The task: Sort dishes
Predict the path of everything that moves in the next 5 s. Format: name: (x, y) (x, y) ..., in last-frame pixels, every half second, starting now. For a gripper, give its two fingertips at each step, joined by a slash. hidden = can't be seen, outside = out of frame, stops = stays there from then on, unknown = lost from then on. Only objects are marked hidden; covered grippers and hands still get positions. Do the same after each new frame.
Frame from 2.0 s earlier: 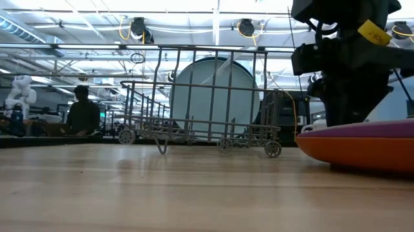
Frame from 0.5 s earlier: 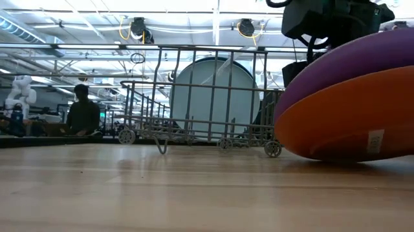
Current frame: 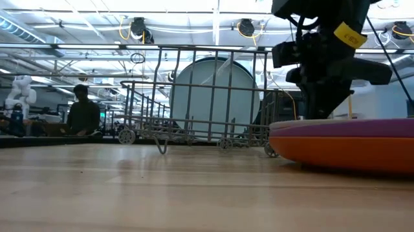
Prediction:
beige plate: (336, 131) (333, 126) (330, 123) (330, 122) (332, 120) (333, 119) (332, 118) (333, 117) (323, 96) (304, 58) (284, 21)
robot's left gripper: outside outside outside (172, 21)/(171, 4) (203, 96)/(208, 79) (249, 117)/(258, 97) (256, 115)/(270, 84) (263, 129)/(280, 100) (269, 121)/(276, 109) (271, 119)/(272, 118) (278, 69)/(278, 67)
robot's right gripper: (310, 131)/(310, 131) (296, 112)/(296, 112) (299, 111)/(299, 111) (298, 110)/(298, 110) (300, 109)/(300, 109) (300, 108)/(300, 108) (296, 106)/(296, 106) (293, 105)/(293, 105) (290, 104)/(290, 104) (293, 104)/(293, 103) (265, 36)/(259, 37)

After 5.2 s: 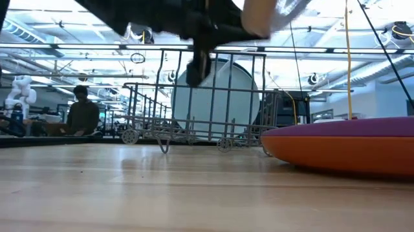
beige plate: (275, 3) (232, 1) (205, 10) (206, 26) (209, 23) (211, 22) (209, 24) (217, 63) (218, 95) (214, 99) (211, 103)
robot's left gripper: (269, 32)/(270, 30) outside outside (177, 19)/(178, 19) (178, 16)/(179, 16) (181, 12)/(181, 12) (172, 10)/(184, 10) outside outside outside outside
robot's right gripper: (256, 13)/(250, 14) outside outside outside (221, 8)/(225, 9) (220, 12)/(220, 12) (224, 16)/(224, 17) (227, 54)/(227, 54) (217, 79)/(218, 79) (221, 83)/(221, 83) (217, 91)/(217, 91)

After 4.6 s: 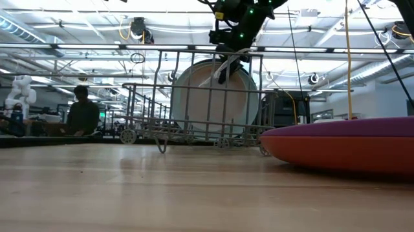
beige plate: (214, 99) (210, 104) (217, 95) (218, 99) (218, 107) (218, 111) (219, 115) stops
grey wire dish rack: (199, 104) (208, 105) stops
robot's left gripper: outside outside outside outside outside outside outside outside outside (120, 2)/(136, 1) outside
robot's right gripper: (221, 83)/(221, 83) (217, 91)/(217, 91) (218, 68)/(218, 67) (225, 79)/(225, 78) (223, 95)/(223, 95) (220, 95)/(221, 93) (217, 68)/(218, 65) (225, 52)/(225, 51) (263, 28)/(261, 34) (294, 20)/(290, 37) (364, 104)/(343, 116)

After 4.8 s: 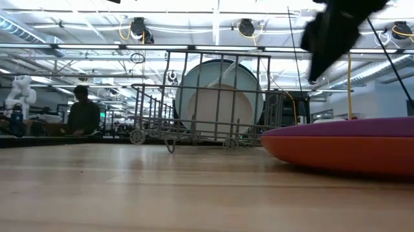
purple plate: (360, 136) (357, 136) (354, 136) (348, 127) (342, 95) (327, 50) hidden hidden hidden hidden (239, 3)
orange plate: (361, 155) (358, 154) (354, 154) (347, 153) stops
robot's left gripper: (121, 0)/outside outside outside outside outside outside outside outside outside outside outside
robot's right gripper: (319, 56)/(309, 77) (412, 103)/(370, 119) outside/(384, 150) (411, 139)/(409, 140) outside outside outside outside (236, 3)/(236, 3) (236, 17)/(236, 17) (236, 18)/(236, 18)

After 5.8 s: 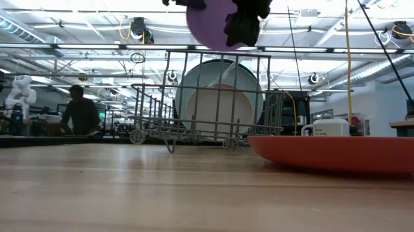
purple plate: (221, 17) (206, 48) (212, 79) (217, 87) (217, 96) (217, 106) stops
robot's left gripper: (204, 5)/(205, 5) (194, 30)/(194, 30) (201, 61)/(201, 61) (209, 67)/(209, 67) (207, 74)/(207, 74) (209, 85)/(210, 85) (207, 87)/(208, 88) (209, 81)/(213, 82) (214, 43)/(217, 41) outside (227, 31)/outside
robot's right gripper: (228, 45)/(232, 33) (244, 2)/outside outside outside outside outside outside outside outside outside outside

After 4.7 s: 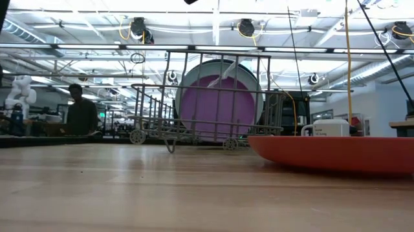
orange plate: (346, 154) (346, 154) (346, 154) (342, 152) (309, 101) (259, 17) hidden (216, 30) (219, 73) (219, 77) (217, 78)
robot's left gripper: outside (222, 76)/(242, 45) (235, 156)/(261, 136) (239, 166)/(263, 150) (250, 161)/(251, 161) (250, 54)/(250, 54) outside (189, 13)/(189, 13) (201, 42)/(201, 42) (209, 41)/(209, 41) (208, 43)/(208, 43)

